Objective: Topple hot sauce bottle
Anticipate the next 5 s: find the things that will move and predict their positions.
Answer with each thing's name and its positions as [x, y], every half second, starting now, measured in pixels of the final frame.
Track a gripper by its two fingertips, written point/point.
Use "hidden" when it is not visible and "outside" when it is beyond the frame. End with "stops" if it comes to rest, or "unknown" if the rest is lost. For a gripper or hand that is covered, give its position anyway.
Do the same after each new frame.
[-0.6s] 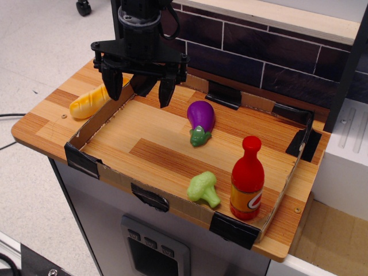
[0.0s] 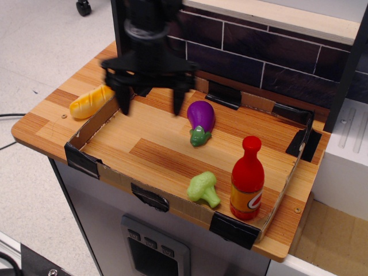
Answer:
red hot sauce bottle: [247, 183] [247, 183] [247, 183] [247, 183] [246, 182] [247, 181] [250, 181] [249, 175] [250, 171] stops
black robot gripper: [125, 114]/[177, 116] [156, 129]/[207, 131] [187, 144]/[238, 146] [218, 159]/[268, 162] [230, 162]/[266, 165] [236, 156]/[263, 158] [240, 145]/[266, 147] [231, 139]/[254, 139] [226, 142]/[254, 142] [215, 149]/[256, 149] [213, 148]/[259, 149]

